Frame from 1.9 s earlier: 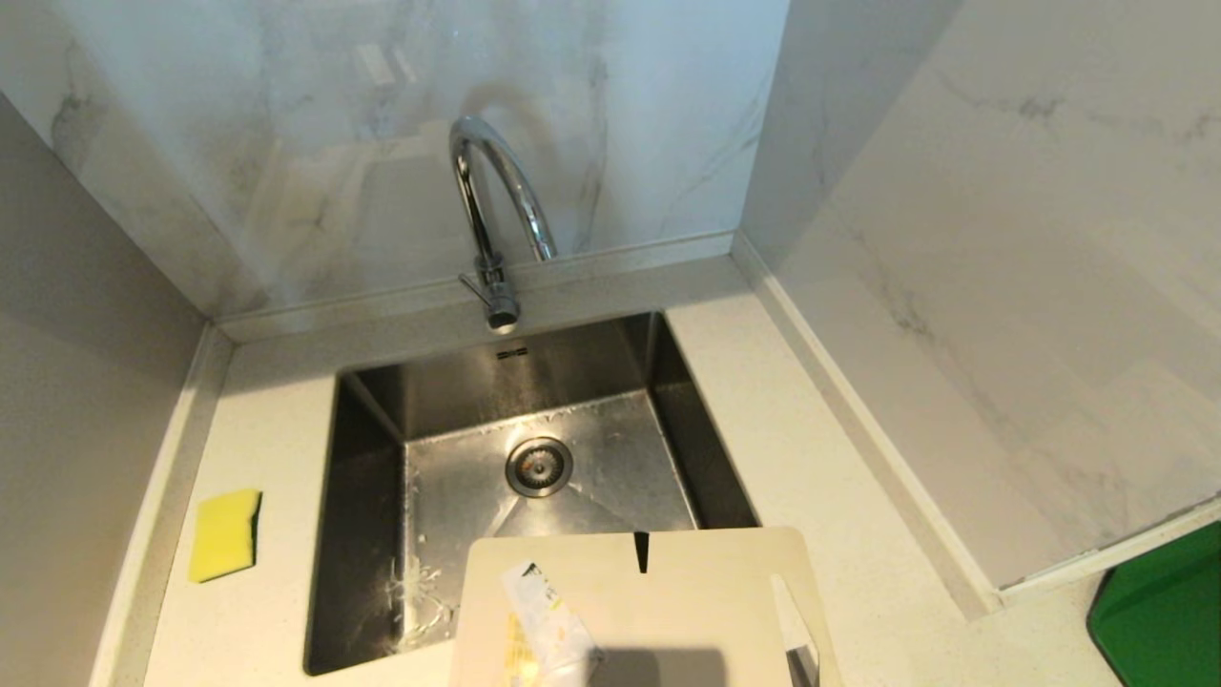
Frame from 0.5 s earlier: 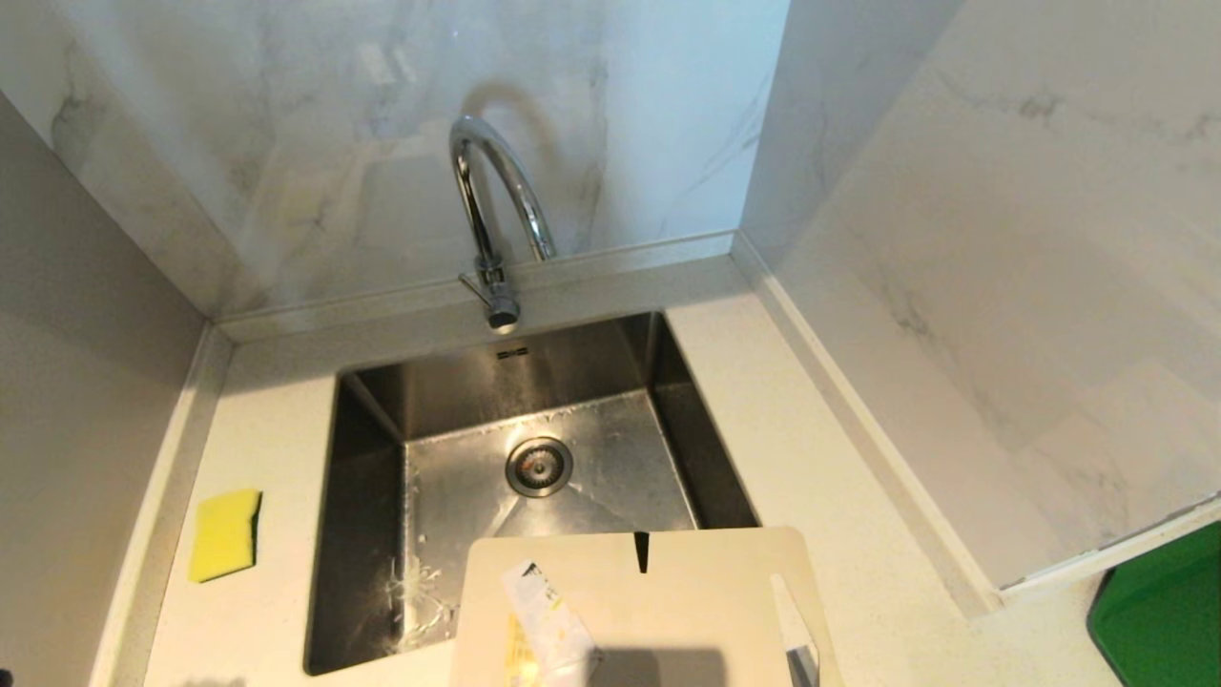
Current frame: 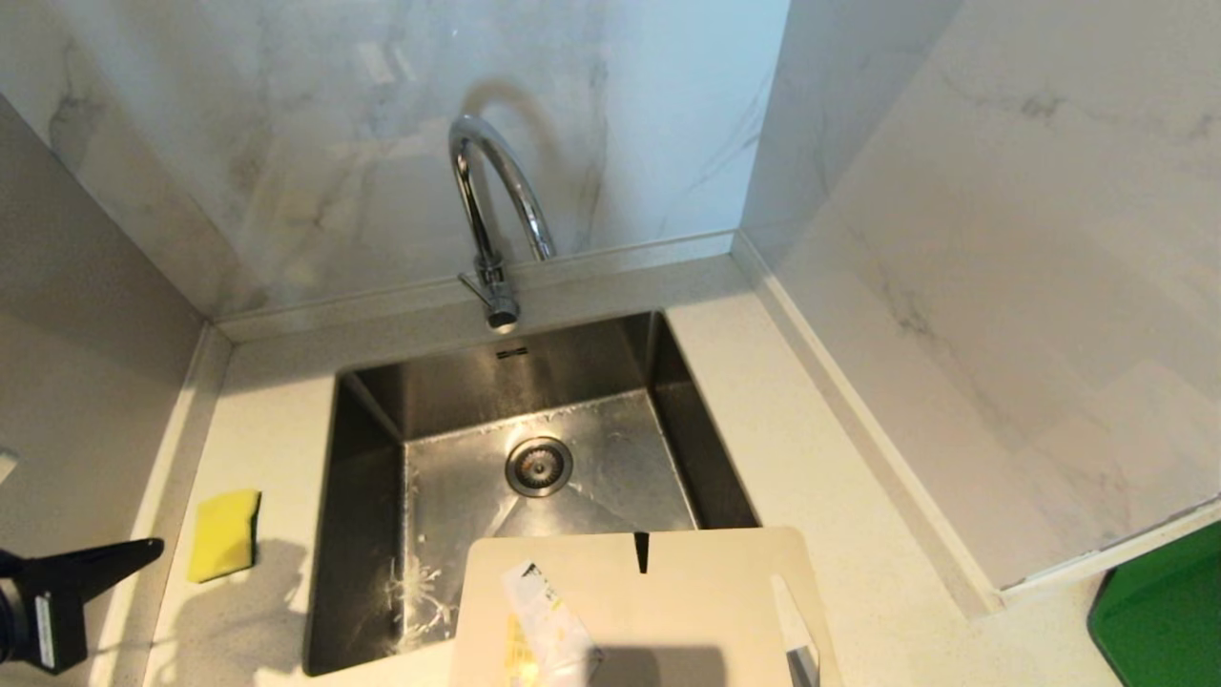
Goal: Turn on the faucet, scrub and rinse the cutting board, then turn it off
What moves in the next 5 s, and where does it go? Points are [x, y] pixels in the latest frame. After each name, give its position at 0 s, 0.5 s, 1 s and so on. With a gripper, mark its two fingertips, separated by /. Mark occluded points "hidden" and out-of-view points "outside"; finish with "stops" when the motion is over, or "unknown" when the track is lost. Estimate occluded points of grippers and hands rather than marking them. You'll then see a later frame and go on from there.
robot's left gripper: [168, 550]/[170, 551] [246, 445]/[248, 445] [323, 391]/[324, 391] [372, 359]/[373, 359] [394, 333]/[395, 333] [401, 329]/[402, 329] [415, 311]/[416, 310] [439, 294]/[440, 294] [441, 287]/[442, 286] [444, 280]/[444, 279] [447, 277]/[448, 277]

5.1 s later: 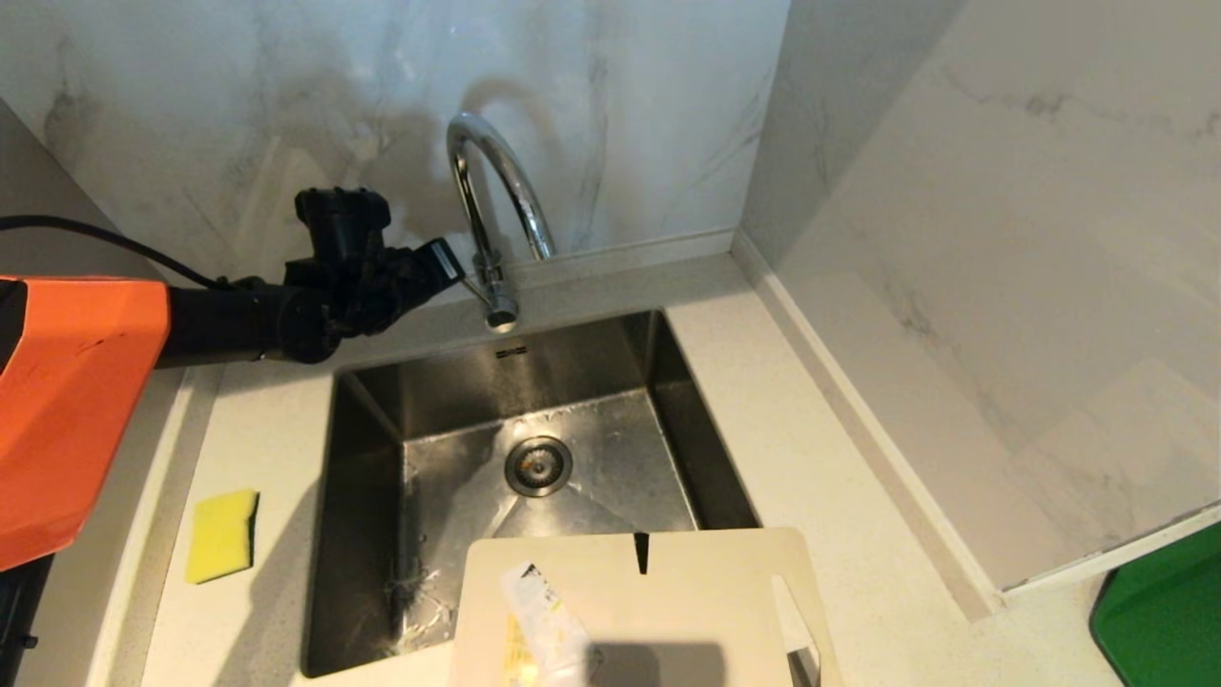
robot's left gripper: [448, 277]/[449, 277] [453, 277]/[454, 277] [471, 289]/[472, 289] [471, 289]/[472, 288] [425, 231]/[426, 231] [371, 223]/[373, 223] [296, 351]/[297, 351] [270, 458]/[271, 457] [206, 482]/[208, 481] [139, 525]/[202, 514] [134, 569]/[224, 544]

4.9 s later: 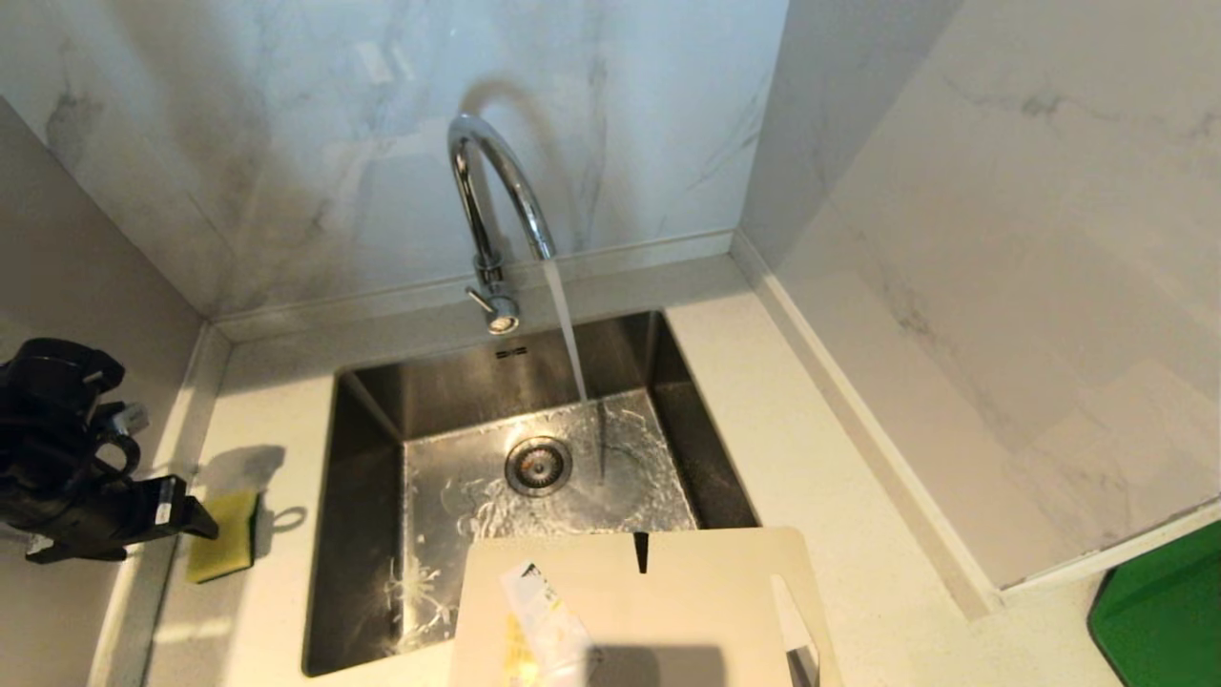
yellow and green sponge: [225, 534] [225, 534] [225, 534] [225, 534] [225, 534] [225, 534] [225, 534] [220, 533] [212, 531] [192, 529] [123, 529]
robot's left gripper: [130, 563]/[218, 541] [147, 578]/[242, 545] [155, 569]/[249, 531] [173, 560]/[262, 520] [173, 553]/[259, 512] [186, 546]/[268, 506] [191, 543]/[272, 503] [201, 544]/[268, 511] [232, 530]/[239, 527] [221, 516]/[223, 515] [218, 466]/[221, 465]

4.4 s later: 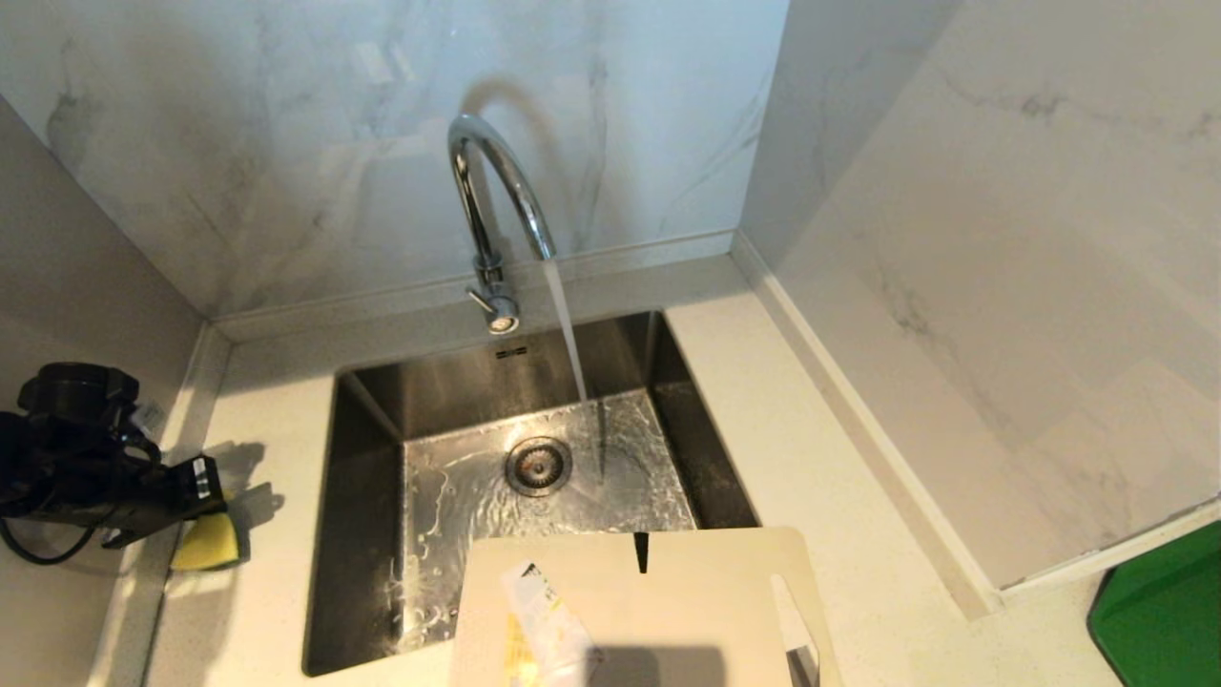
yellow and green sponge: [206, 529] [137, 529] [68, 530] [4, 531] hidden hidden hidden hidden hidden hidden hidden
robot's left gripper: [224, 520]/[227, 518] [222, 478]/[225, 477] [158, 468]/[161, 467] outside outside outside outside outside outside outside outside

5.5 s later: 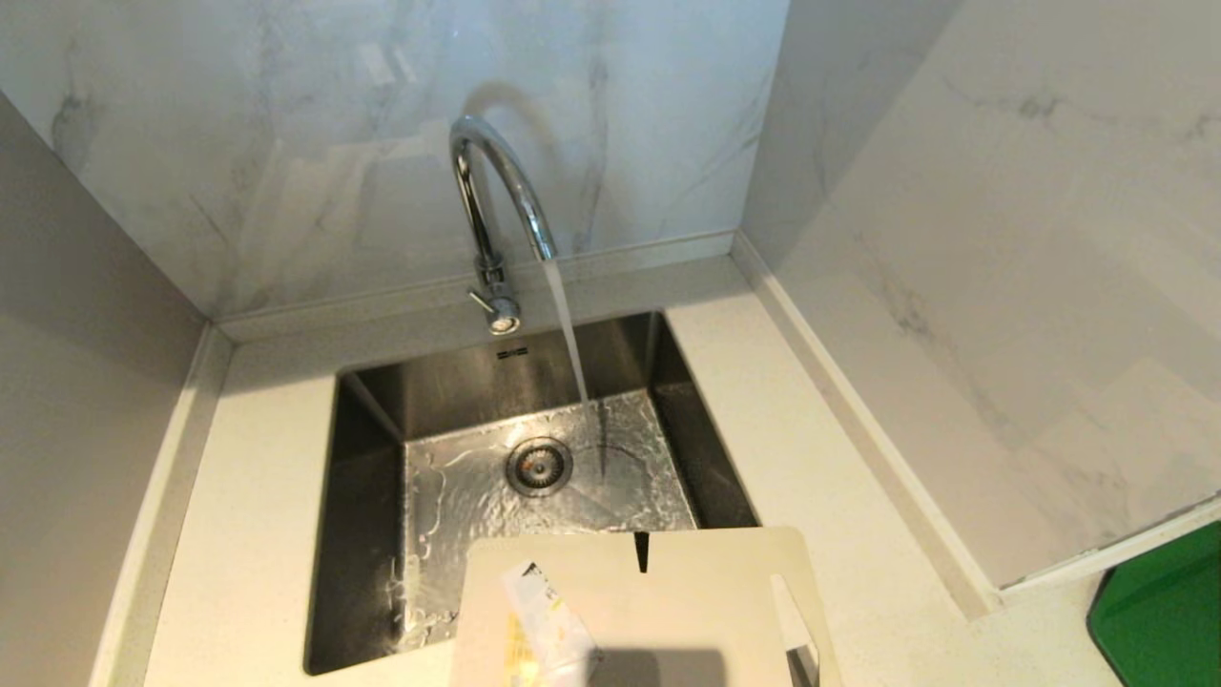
chrome faucet handle: [494, 311] [494, 311] [494, 311] [494, 311] [494, 311] [494, 311] [494, 311] [501, 291] [512, 256] [515, 245] [515, 245]

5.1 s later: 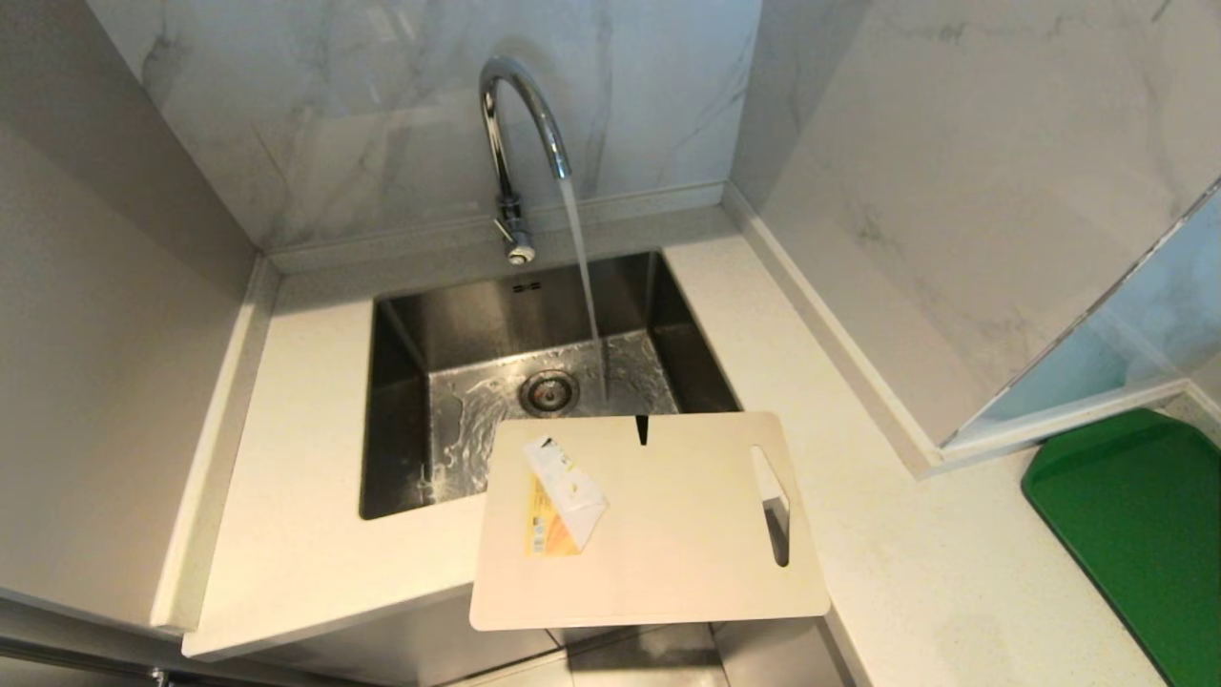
robot's right gripper: outside outside [1137, 627]/[1141, 627] [981, 573]/[984, 573] [873, 552]/[876, 552] [819, 554]/[877, 563] [771, 543]/[854, 553] [730, 541]/[817, 549] [712, 535]/[799, 542] [697, 525]/[781, 533] [694, 528]/[775, 536]

